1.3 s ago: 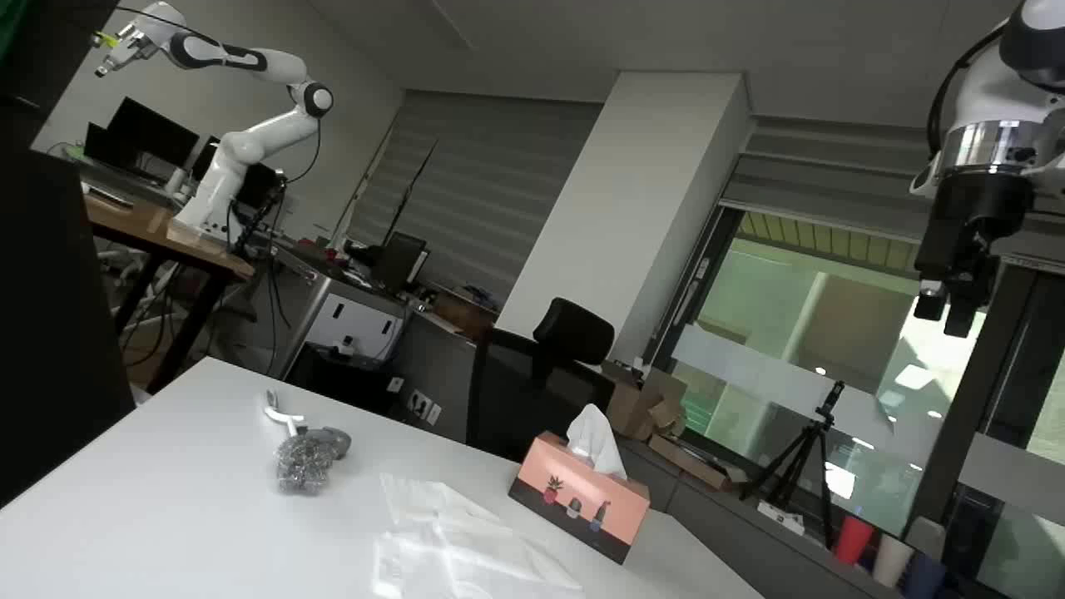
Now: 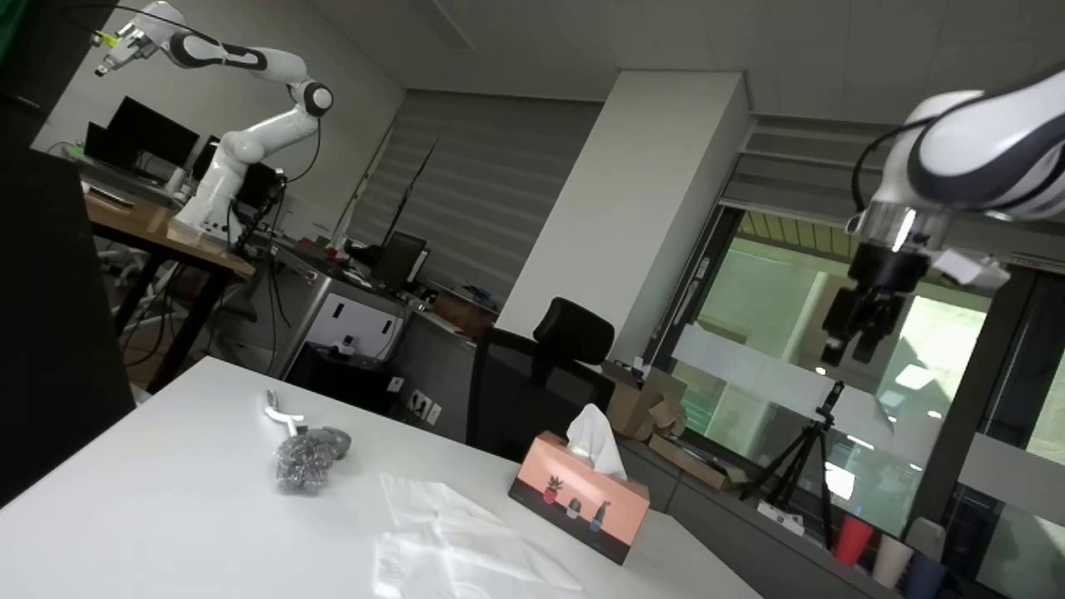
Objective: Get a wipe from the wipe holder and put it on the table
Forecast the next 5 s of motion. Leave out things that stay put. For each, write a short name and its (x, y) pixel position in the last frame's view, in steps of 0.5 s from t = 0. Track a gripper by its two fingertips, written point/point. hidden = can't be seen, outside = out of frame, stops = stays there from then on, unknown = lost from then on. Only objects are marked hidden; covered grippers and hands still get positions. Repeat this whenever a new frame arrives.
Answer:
white tissue: (594, 443) (594, 443) (594, 443) (594, 443) (594, 443) (594, 443) (594, 443) (594, 443) (594, 442) (597, 436) (599, 419)
gripper: (858, 358)/(830, 362) (799, 402)/(760, 406) (786, 411)/(745, 414) (785, 412)/(744, 415) (732, 436)/(690, 435) (670, 468)/(625, 467) (638, 444)/(595, 441) (619, 425)/(592, 424) (614, 457)/(610, 457) (615, 417)/(614, 417) (608, 354)/(608, 354)

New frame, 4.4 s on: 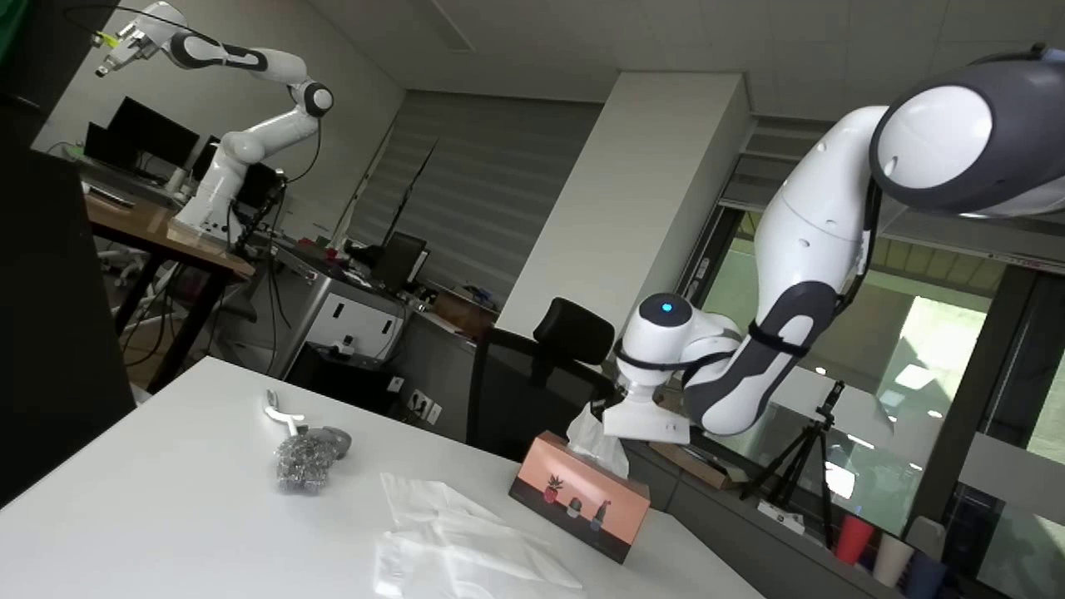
white tissue: (596, 441) (602, 418) (576, 439) (547, 463) (543, 500) (586, 549) (574, 546) (549, 535) (488, 484) (441, 449) (447, 460)
gripper: (614, 432)/(613, 432) (612, 365)/(612, 365) (577, 343)/(577, 343) (546, 385)/(546, 385) (596, 481)/(596, 481) (624, 526)/(624, 526) (624, 526)/(624, 526) (570, 502)/(570, 502) (497, 451)/(497, 450) (464, 399)/(463, 399) (470, 467)/(470, 467)

